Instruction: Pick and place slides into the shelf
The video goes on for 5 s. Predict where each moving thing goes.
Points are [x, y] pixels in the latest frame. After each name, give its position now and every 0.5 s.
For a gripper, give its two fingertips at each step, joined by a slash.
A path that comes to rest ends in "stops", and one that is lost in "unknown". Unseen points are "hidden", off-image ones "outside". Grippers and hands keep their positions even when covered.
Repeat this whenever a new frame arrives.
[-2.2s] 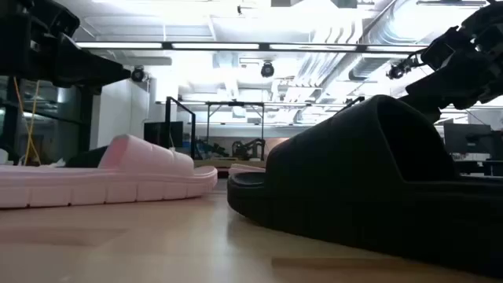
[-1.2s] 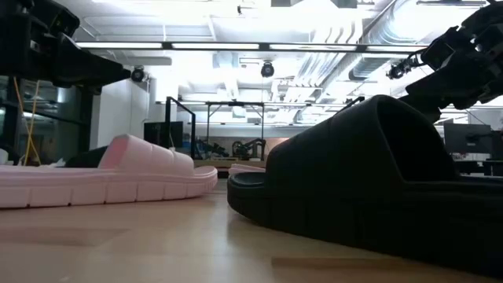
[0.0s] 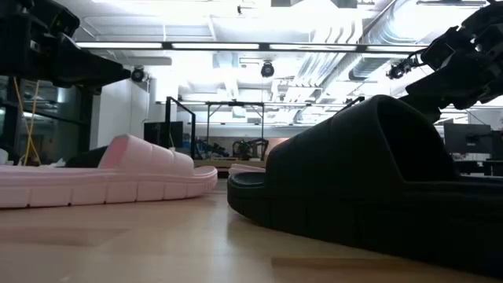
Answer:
robot's left gripper: [130, 75]/[122, 70] [130, 75]/[122, 70] [130, 75]/[122, 70] [130, 75]/[122, 70] [130, 75]/[122, 70] [130, 75]/[122, 70] [130, 75]/[122, 70] [130, 75]/[122, 70] [131, 78]/[126, 70] [131, 70]/[125, 59] [133, 57]/[127, 47]
robot's right gripper: [406, 92]/[393, 104] [406, 92]/[393, 104] [406, 92]/[393, 104] [406, 92]/[393, 104] [406, 92]/[393, 104] [406, 92]/[393, 104] [404, 86]/[392, 101] [406, 90]/[394, 105] [400, 93]/[390, 106] [391, 73]/[382, 87] [390, 69]/[381, 82]

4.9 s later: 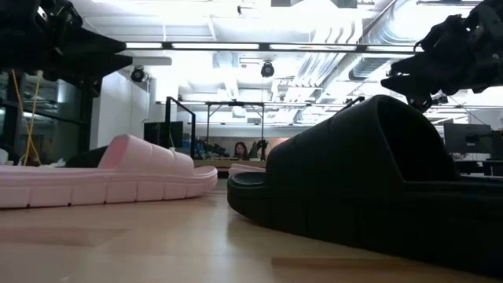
robot's left gripper: [132, 60]/[126, 49] [131, 54]/[124, 42] [126, 30]/[116, 13] [125, 14]/outside outside outside outside outside outside outside outside
robot's right gripper: [390, 69]/[381, 82] [388, 69]/[380, 83] [390, 34]/[380, 50] outside/[382, 19] outside outside outside outside outside outside outside

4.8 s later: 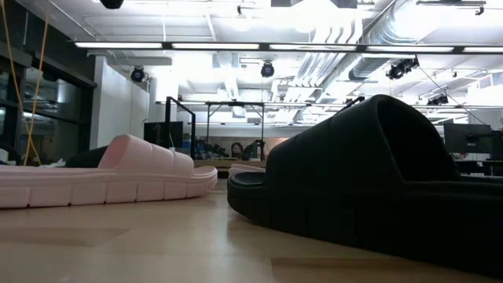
black slide sandal: [385, 190] [385, 190] [385, 190] [385, 190] [385, 190] [385, 189] [385, 187] [384, 185] [382, 191] [377, 191] [368, 191]
robot's right gripper: outside outside outside outside outside outside outside [413, 124]/[384, 98] [374, 124]/[363, 103] [357, 147]/[352, 126] [331, 157]/[332, 138]

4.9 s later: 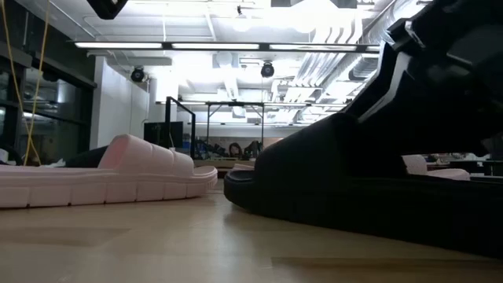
black slide sandal: [368, 191] [367, 191] [366, 191] [366, 190] [365, 186] [364, 179] [367, 114] [382, 116] [373, 104] [335, 89] [314, 83]
robot's left gripper: outside outside outside outside outside outside outside outside outside outside [168, 33]/[164, 19]
robot's right gripper: [331, 156]/[332, 137] [328, 160]/[329, 142] [326, 159]/[328, 141] [319, 167]/[322, 150] [316, 163]/[317, 160] [316, 157]/[316, 157] [313, 101]/[313, 101] [335, 104]/[335, 104] [323, 91]/[323, 91] [304, 81]/[304, 81] [297, 75]/[297, 75]

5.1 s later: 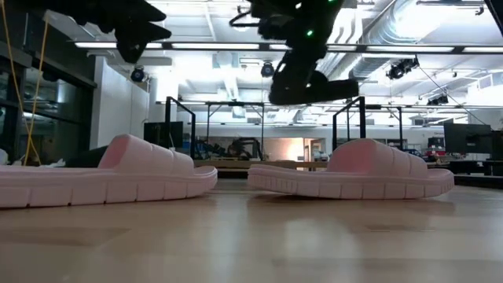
black slide sandal: [310, 83] [280, 101] [284, 113] [299, 123] [311, 128] [317, 127] [317, 125] [321, 130] [326, 135] [328, 141] [328, 142]
robot's left gripper: [169, 35]/[165, 21] [171, 36]/[166, 24] [174, 43]/[171, 32] [177, 36]/[174, 25] [179, 37]/[178, 27] stops
robot's right gripper: [292, 81]/[292, 81] [268, 99]/[268, 99] [275, 112]/[275, 112] [286, 121]/[286, 121] [309, 124]/[309, 124] [306, 122]/[306, 122] [310, 118]/[310, 118] [316, 123]/[316, 123] [318, 130]/[318, 130] [318, 136]/[318, 136] [319, 138]/[319, 138]

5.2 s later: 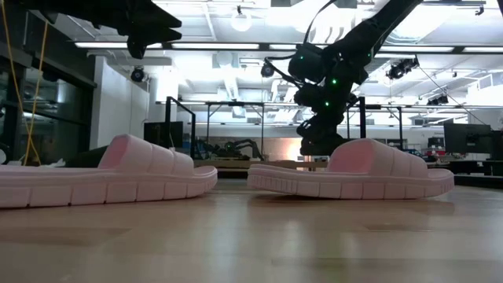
black slide sandal: [328, 142] [325, 142] [323, 143] [322, 146] [320, 149] [317, 149] [313, 149] [311, 149] [308, 149] [302, 149] [302, 149]
wooden shelf with black metal frame: [265, 153] [265, 153] [265, 153] [265, 153] [264, 153] [261, 153] [256, 153] [253, 153] [247, 153] [240, 153] [240, 153]
robot's right gripper: [319, 139]/[319, 139] [321, 143]/[321, 143] [320, 144]/[320, 144] [319, 149]/[324, 143] [316, 147]/[324, 140] [311, 143]/[320, 136] [305, 144]/[314, 139] [304, 147]/[311, 141] [299, 143]/[306, 137] [289, 137]/[297, 134] [285, 136]/[293, 135]

